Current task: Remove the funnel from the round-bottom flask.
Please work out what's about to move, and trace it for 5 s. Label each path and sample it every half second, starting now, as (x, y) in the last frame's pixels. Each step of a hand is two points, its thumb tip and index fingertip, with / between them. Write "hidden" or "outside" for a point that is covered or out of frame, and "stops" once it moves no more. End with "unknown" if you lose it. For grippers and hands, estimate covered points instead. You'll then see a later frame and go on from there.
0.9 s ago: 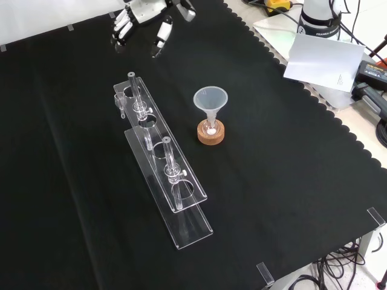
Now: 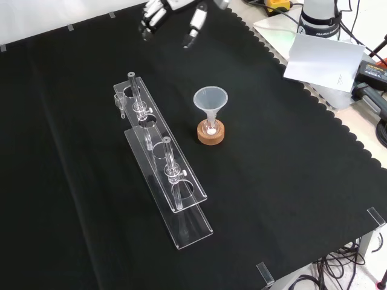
white five-fingered robot hand: (185, 47)/(146, 39) (208, 57)/(163, 52) (230, 67)/(181, 65) (242, 78)/(189, 82) (240, 90)/(189, 97) (239, 93)/(188, 102) (235, 98)/(184, 107) (232, 102)/(183, 112) (232, 104)/(186, 114) (231, 105)/(190, 113) (231, 100)/(190, 106)

